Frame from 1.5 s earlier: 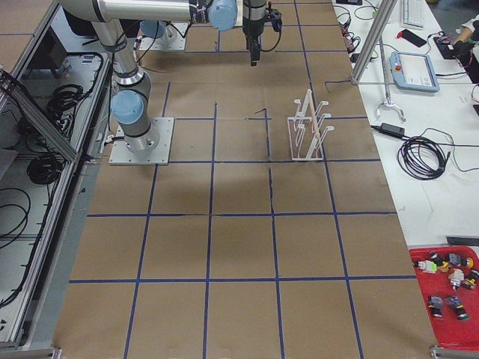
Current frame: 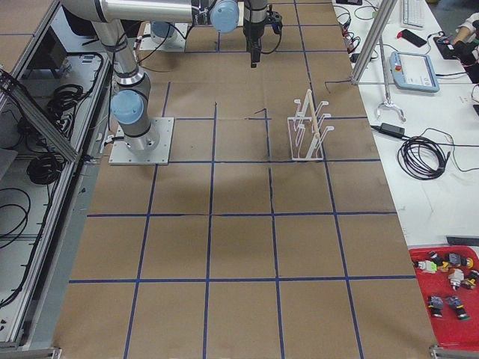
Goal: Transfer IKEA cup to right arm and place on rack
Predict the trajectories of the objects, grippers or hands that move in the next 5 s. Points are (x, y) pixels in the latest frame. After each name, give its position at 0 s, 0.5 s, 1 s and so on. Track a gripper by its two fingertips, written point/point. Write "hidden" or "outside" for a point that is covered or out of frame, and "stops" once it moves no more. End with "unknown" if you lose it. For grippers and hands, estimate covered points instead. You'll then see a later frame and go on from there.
robot's left gripper: outside outside outside/(257, 3) (252, 6)/(252, 14) (252, 8)/(253, 16) (251, 12)/(252, 20) (252, 13)/(253, 19) (253, 15)/(253, 16) (253, 6)/(253, 6) outside outside
robot's right gripper: (249, 52)/(253, 67) (250, 52)/(253, 67) (250, 52)/(254, 67) (250, 52)/(254, 67) (250, 52)/(253, 67) (250, 52)/(253, 67) (250, 52)/(254, 67) (250, 52)/(253, 67) (249, 53)/(253, 68) (257, 54)/(260, 69) (269, 35)/(268, 55)

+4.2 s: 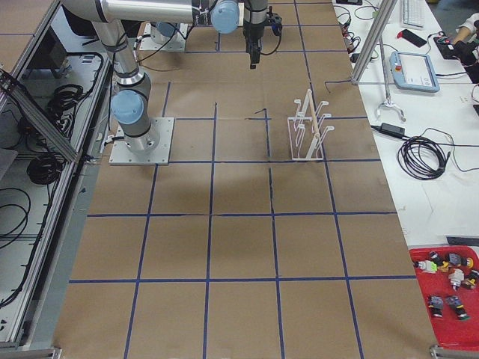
white cup: hidden hidden hidden (285, 2) (285, 9) (284, 16) (278, 22) (274, 26) stops
robot's left gripper: outside outside outside outside (280, 7)/(279, 7) (281, 16)/(280, 16) (276, 25)/(276, 25) (268, 26)/(267, 26) stops
robot's right gripper: (249, 53)/(253, 68) (264, 50)/(266, 66) (271, 30)/(267, 51) (276, 26)/(266, 46) (275, 20)/(263, 38) (274, 20)/(262, 37) (274, 18)/(263, 36) (275, 20)/(263, 38) (278, 25)/(266, 41) (282, 22)/(270, 39) (285, 22)/(274, 38)

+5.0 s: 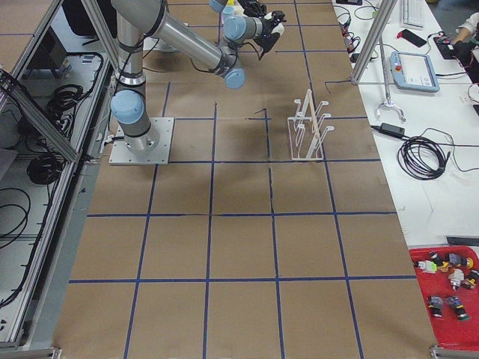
white cup: (274, 25) (274, 25) (275, 25) (275, 25) (276, 24) (279, 21) (288, 23) (309, 37) (321, 64) (324, 75) (327, 84)
robot's left gripper: (267, 25)/(267, 25) (268, 25)/(267, 25) (268, 25)/(267, 25) (268, 24)/(268, 24) (272, 22)/(267, 23) (275, 17)/(262, 18) (274, 3)/(263, 4) outside/(277, 2) (276, 2)/(278, 7) outside/(264, 2) outside
robot's right gripper: (285, 22)/(273, 38) (286, 22)/(274, 38) (286, 23)/(275, 38) (285, 25)/(277, 36) (285, 25)/(277, 36) (287, 23)/(279, 35) (301, 22)/(294, 36) (316, 29)/(316, 45) (327, 52)/(333, 63) (338, 68)/(344, 78) (340, 76)/(346, 86)

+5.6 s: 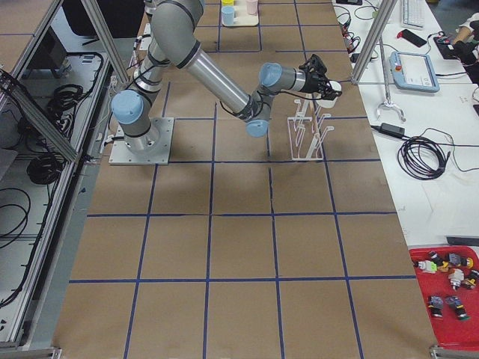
white cup: (329, 94) (327, 101) (324, 107) (323, 111) stops
light blue cup: (228, 16) (228, 16) (228, 16) (228, 16) (228, 16) (227, 12) (226, 7) (225, 2) hidden hidden hidden
robot's left gripper: outside outside outside/(231, 6) (231, 8)/(231, 16) (232, 10)/(232, 18) (231, 12)/(231, 19) (229, 17)/(229, 17) (227, 5)/(227, 6) outside outside outside
robot's right gripper: (335, 84)/(342, 94) (334, 86)/(340, 96) (331, 85)/(339, 98) (333, 80)/(342, 94) (335, 66)/(342, 83) (326, 32)/(328, 55) (309, 20)/(302, 42) (301, 28)/(290, 45) (302, 30)/(290, 47) stops

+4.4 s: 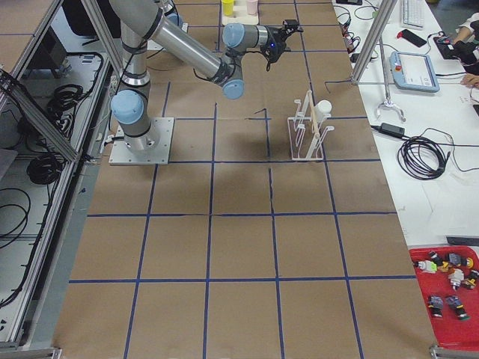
light blue cup: hidden hidden hidden hidden (295, 3) (285, 11) (282, 14) (281, 16) (279, 18) stops
robot's left gripper: outside outside outside outside (284, 2)/(284, 3) (277, 12)/(277, 12) (272, 18)/(272, 18) stops
robot's right gripper: (303, 31)/(291, 49) (304, 30)/(293, 48) (304, 34)/(292, 51) (304, 34)/(292, 51) (306, 33)/(294, 50) (305, 33)/(293, 50) (299, 35)/(287, 51) (290, 31)/(278, 48) (288, 22)/(277, 40) (288, 16)/(277, 34) (288, 16)/(278, 34)

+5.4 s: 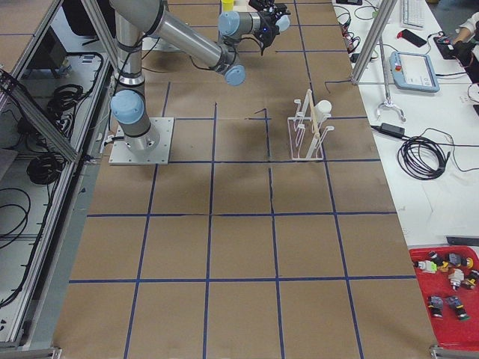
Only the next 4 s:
light blue cup: (280, 19) (280, 19) (280, 19) (281, 19) (281, 19) (284, 22) (291, 29) (306, 44) (321, 60)
robot's left gripper: (272, 18)/(271, 18) (272, 18)/(271, 18) (272, 18)/(271, 18) (272, 18)/(272, 18) (275, 17)/(269, 18) (281, 8)/(265, 11) (286, 1)/(272, 5) (291, 2)/(285, 8) outside/(286, 6)
robot's right gripper: (290, 15)/(280, 32) (289, 14)/(279, 31) (289, 13)/(280, 30) (289, 15)/(282, 28) (289, 15)/(282, 28) (290, 16)/(283, 29) (300, 22)/(293, 36) (312, 32)/(310, 49) (326, 46)/(329, 62)

